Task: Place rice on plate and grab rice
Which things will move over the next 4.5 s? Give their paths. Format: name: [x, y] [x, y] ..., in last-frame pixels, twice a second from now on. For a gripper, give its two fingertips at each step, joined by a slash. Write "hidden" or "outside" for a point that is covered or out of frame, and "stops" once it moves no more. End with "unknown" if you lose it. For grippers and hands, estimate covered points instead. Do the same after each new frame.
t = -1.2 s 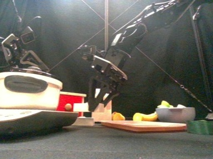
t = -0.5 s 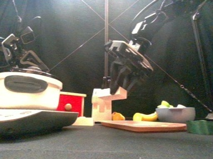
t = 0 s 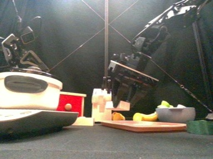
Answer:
pale wooden rice block: [117, 106] [116, 114] [117, 118] [116, 120] stops
right gripper: [115, 108]/[128, 107] [113, 117]/[126, 116] [113, 121]/[127, 119] [108, 118]/[126, 118] [101, 108]/[118, 110] [88, 105]/[100, 105] [83, 114]/[93, 112] [81, 122]/[92, 119] [83, 125]/[95, 120] [86, 124]/[97, 119]

